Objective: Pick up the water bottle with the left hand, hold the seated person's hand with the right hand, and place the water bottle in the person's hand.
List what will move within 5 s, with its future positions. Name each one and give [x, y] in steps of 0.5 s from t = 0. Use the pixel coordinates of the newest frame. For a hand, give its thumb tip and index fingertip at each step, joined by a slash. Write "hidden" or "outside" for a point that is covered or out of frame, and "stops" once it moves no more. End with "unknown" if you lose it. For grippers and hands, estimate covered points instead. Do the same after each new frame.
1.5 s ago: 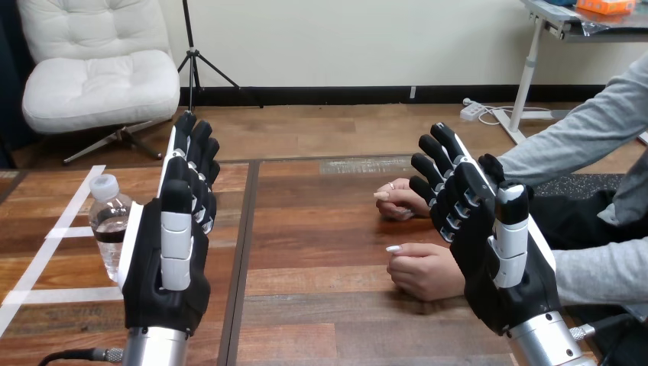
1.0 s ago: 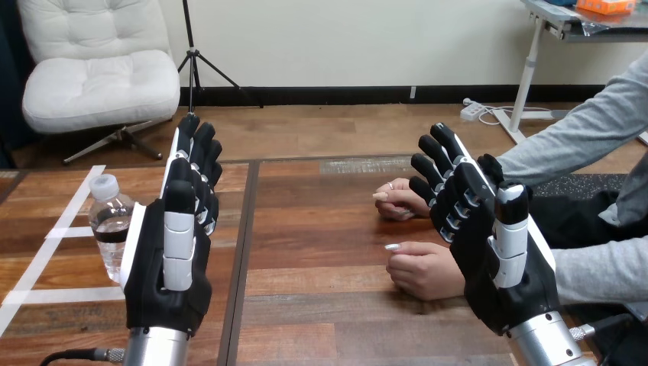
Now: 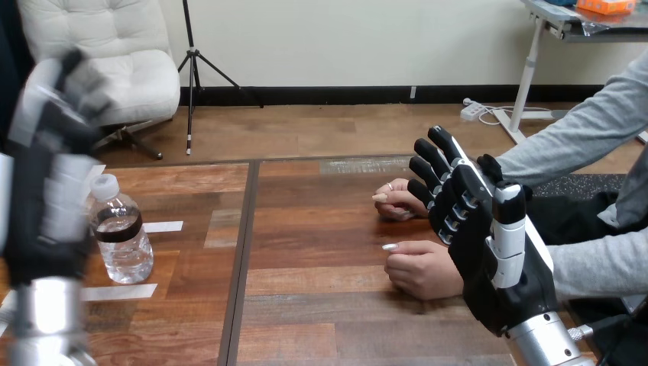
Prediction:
left robot hand: [81, 129]/[71, 51] [54, 106]/[39, 57] [28, 82]/[6, 64] [46, 99]/[0, 81] [105, 124]/[6, 90] [132, 145]/[13, 98] [141, 161]/[18, 109] [146, 170]/[26, 119] [151, 179]/[36, 130] [161, 195]/[51, 147] [170, 215]/[66, 175]

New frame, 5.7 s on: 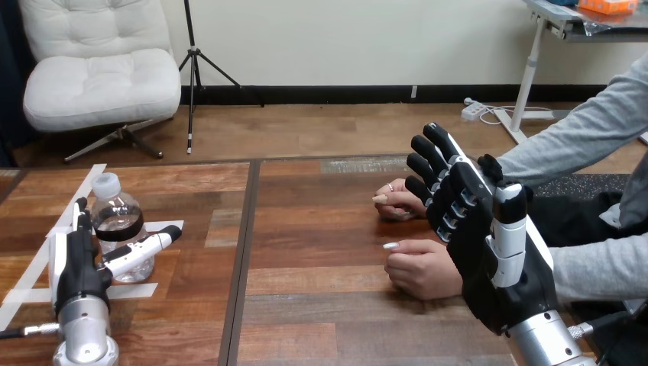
left robot hand: [178, 231]/[81, 199] [176, 226]/[77, 199] [175, 222]/[75, 196] [176, 221]/[74, 195] [174, 222]/[71, 199] [173, 223]/[70, 201] [173, 225]/[76, 202] [172, 228]/[84, 204] [174, 231]/[93, 207] [179, 231]/[106, 210] [184, 230]/[133, 208]

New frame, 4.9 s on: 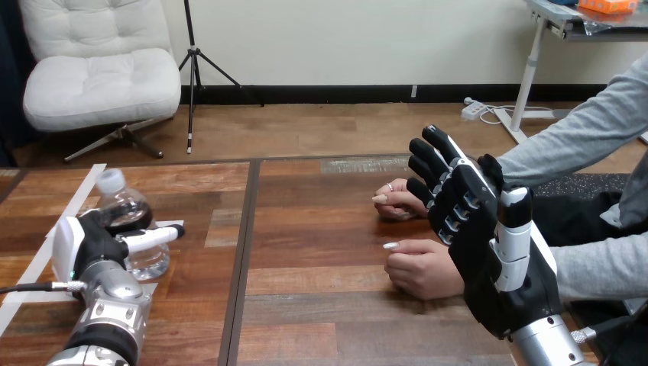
clear plastic water bottle: [132, 227] [137, 226] [136, 226] [140, 225] [145, 220] [148, 210] [152, 198] [159, 184] [164, 175] [166, 169] [166, 167]
left robot hand: [183, 231]/[128, 208] [188, 230]/[153, 209] [185, 227]/[153, 209] [189, 225]/[157, 208] [194, 221]/[163, 203] [196, 212]/[166, 194] [200, 203]/[172, 185] [207, 191]/[181, 177] [214, 182]/[187, 166] [217, 175]/[191, 159] [218, 172]/[190, 156]
right robot hand: [515, 191]/[427, 129] [515, 193]/[427, 131] [515, 194]/[428, 132] [515, 193]/[427, 132] [515, 193]/[427, 132] [514, 193]/[427, 132] [514, 193]/[426, 132] [513, 194]/[426, 135] [497, 196]/[423, 141] [474, 201]/[413, 153] [460, 209]/[410, 162]

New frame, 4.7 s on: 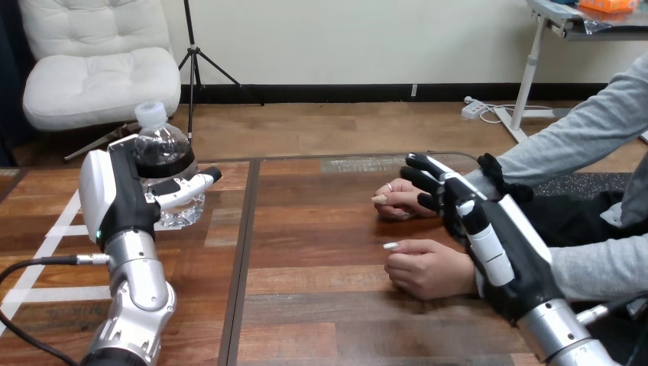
clear plastic water bottle: [167, 168] [165, 167] [166, 164] [172, 156] [182, 153] [191, 153] [196, 155] stops
left robot hand: [219, 173]/[191, 157] [217, 171]/[189, 155] [220, 168]/[190, 151] [228, 162]/[197, 144] [240, 159]/[209, 140] [249, 161]/[217, 141] [254, 163]/[223, 143] stops
right robot hand: [466, 204]/[409, 159] [456, 212]/[411, 164] [443, 221]/[414, 168] [431, 231]/[421, 170] [427, 238]/[427, 178] [424, 250]/[429, 188] [425, 264]/[432, 199] [428, 274]/[436, 209] [434, 279]/[441, 212] [439, 283]/[446, 215] [446, 289]/[450, 220]

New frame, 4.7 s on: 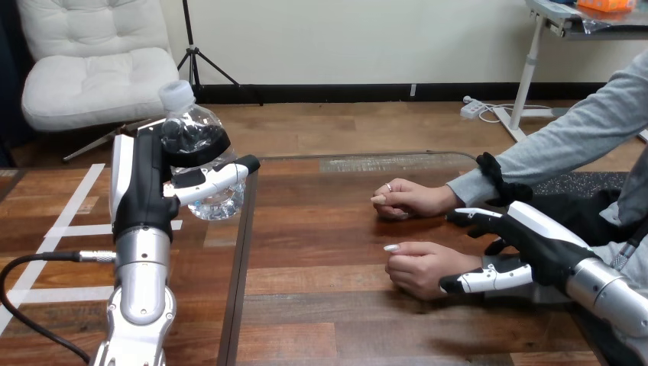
right robot hand: [441, 285]/[448, 216] [448, 292]/[452, 223] [455, 298]/[456, 229] [462, 306]/[460, 234] [470, 315]/[460, 239] [474, 314]/[464, 243] [480, 311]/[468, 243] [489, 313]/[474, 246] [497, 314]/[480, 249] [501, 313]/[485, 250] [501, 313]/[488, 249]

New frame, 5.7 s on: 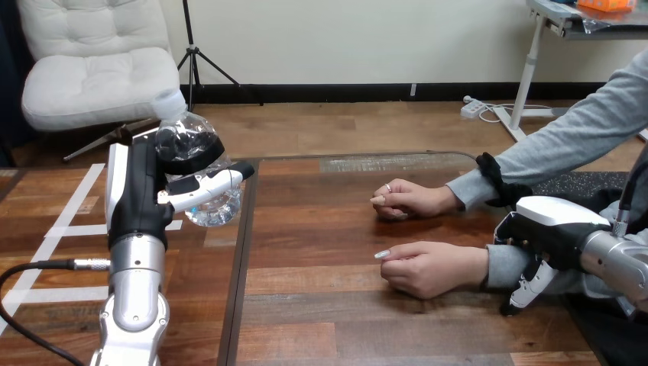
right robot hand: [503, 310]/[495, 246] [502, 308]/[496, 244] [502, 306]/[497, 243] [501, 303]/[498, 241] [499, 300]/[497, 239] [498, 297]/[497, 236] [496, 295]/[497, 233] [494, 292]/[496, 231] [490, 283]/[495, 224] [487, 279]/[493, 220] [487, 278]/[493, 219]
person's left hand: [376, 256]/[382, 269] [376, 255]/[383, 269] [376, 255]/[383, 268] [376, 254]/[383, 267] [375, 253]/[382, 266] [376, 240]/[373, 256] [376, 231]/[367, 256] [377, 223]/[361, 257] [374, 214]/[357, 247] [373, 207]/[355, 238] [373, 206]/[355, 240]

